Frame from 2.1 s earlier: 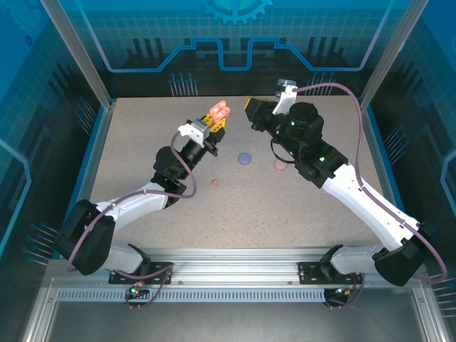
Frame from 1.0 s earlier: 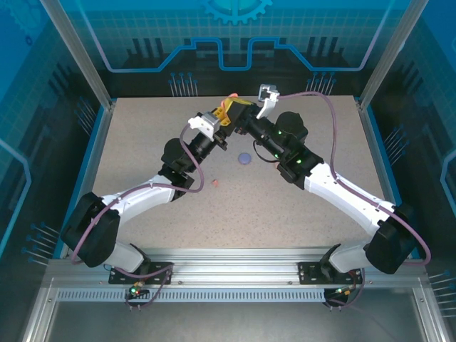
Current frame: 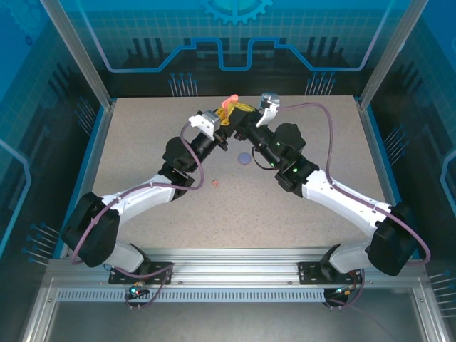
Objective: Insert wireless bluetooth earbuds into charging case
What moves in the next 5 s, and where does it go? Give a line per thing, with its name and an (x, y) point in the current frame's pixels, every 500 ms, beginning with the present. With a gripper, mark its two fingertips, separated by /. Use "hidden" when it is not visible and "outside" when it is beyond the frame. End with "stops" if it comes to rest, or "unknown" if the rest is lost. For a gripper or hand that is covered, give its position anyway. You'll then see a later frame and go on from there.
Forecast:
coral pink charging case: (231, 105) (233, 107) (234, 107) (234, 108) (230, 106) (225, 104) (200, 97) (192, 96) stops
small pink earbud: hidden hidden hidden hidden hidden (223, 109) (199, 102) (190, 101) stops
robot's left gripper: (230, 108)/(234, 111) (231, 109)/(235, 112) (232, 110)/(236, 113) (233, 111)/(236, 114) (232, 110)/(236, 112) (223, 106)/(227, 109) (198, 100)/(202, 102) (190, 99)/(195, 101) stops
robot's right gripper: (236, 101)/(239, 101) (237, 102)/(239, 102) (237, 103)/(239, 103) (236, 104)/(243, 105) (233, 95)/(247, 98) (271, 102)/(286, 109) (244, 166)/(262, 170) (211, 176)/(225, 172) (211, 179)/(221, 175) stops

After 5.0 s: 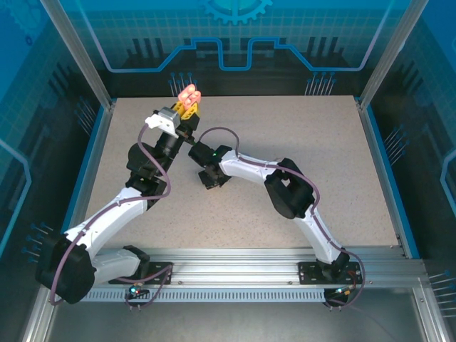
coral pink charging case: (190, 97) (190, 97) (190, 97) (203, 105) (216, 113) (224, 118) (226, 119) (228, 119) stops
small pink earbud: (188, 102) (188, 102) (188, 102) (200, 109) (213, 117) (221, 121) (223, 122) (225, 123) stops
robot's left gripper: (188, 100)/(193, 102) (188, 100)/(193, 102) (188, 100)/(193, 102) (194, 104)/(198, 106) (212, 114)/(216, 117) (226, 121)/(229, 124) (229, 122)/(232, 126) stops
robot's right gripper: (212, 180)/(219, 177) (216, 180)/(220, 178) (219, 170)/(224, 169) (235, 153)/(240, 152) (261, 108)/(268, 107) (256, 98)/(262, 95) (253, 98)/(259, 96) (245, 103)/(250, 100) (240, 106)/(245, 103) (239, 107)/(244, 104) (238, 109)/(242, 106)

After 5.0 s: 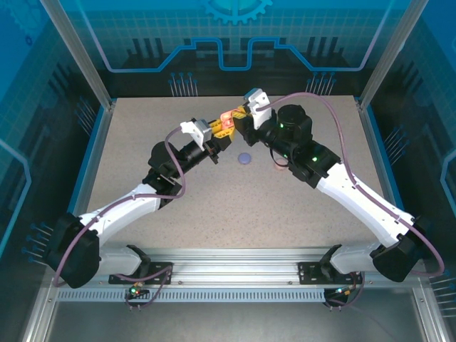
coral pink charging case: (229, 120) (229, 120) (229, 120) (229, 120) (230, 120) (230, 119) (230, 119) (232, 123) (236, 132) (238, 135) (240, 138)
small pink earbud: hidden hidden (234, 118) (234, 118) (236, 119) (236, 120) (236, 120) (237, 124) (241, 133) (243, 137) (244, 138)
small pink earbud: (227, 124) (226, 124) (226, 123) (226, 123) (226, 123) (227, 123) (227, 124) (229, 127) (232, 135) (234, 137) (235, 138)
robot's left gripper: (229, 122)/(233, 125) (229, 121)/(232, 125) (229, 121)/(232, 125) (229, 122)/(232, 125) (229, 121)/(232, 125) (229, 121)/(232, 125) (229, 121)/(232, 124) (230, 125)/(233, 129) (234, 133)/(236, 137) (236, 136)/(239, 140) (238, 137)/(241, 141)
robot's right gripper: (238, 109)/(242, 106) (238, 110)/(243, 107) (236, 113)/(241, 109) (234, 114)/(242, 108) (238, 115)/(247, 110) (238, 120)/(252, 110) (266, 109)/(283, 102) (264, 113)/(282, 114) (253, 103)/(270, 106) (244, 100)/(260, 102) (236, 112)/(252, 112)

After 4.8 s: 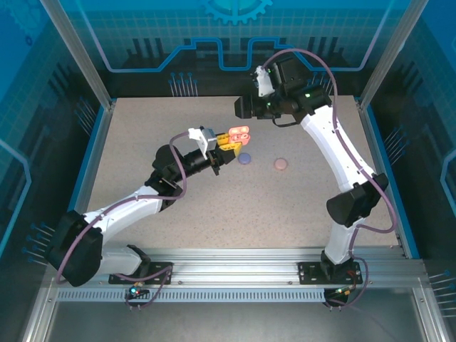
coral pink charging case: (239, 136) (242, 141) (240, 138) (225, 163) (217, 160) (208, 161) (201, 165) stops
robot's left gripper: (237, 137)/(240, 140) (240, 139)/(242, 142) (238, 136)/(240, 139) (224, 162)/(227, 163) (218, 164)/(221, 164) (209, 161)/(212, 160) (194, 166)/(204, 162) (164, 145)/(186, 139) (146, 161)/(172, 161) (152, 165)/(176, 167) (149, 155)/(173, 156)
robot's right gripper: (239, 107)/(255, 108) (241, 121)/(256, 120) (274, 115)/(292, 119) (281, 158)/(297, 165) (276, 157)/(293, 163) (276, 153)/(293, 160) (278, 153)/(295, 160) (290, 146)/(316, 155) (321, 142)/(349, 149) (308, 166)/(334, 169) (302, 158)/(327, 159)

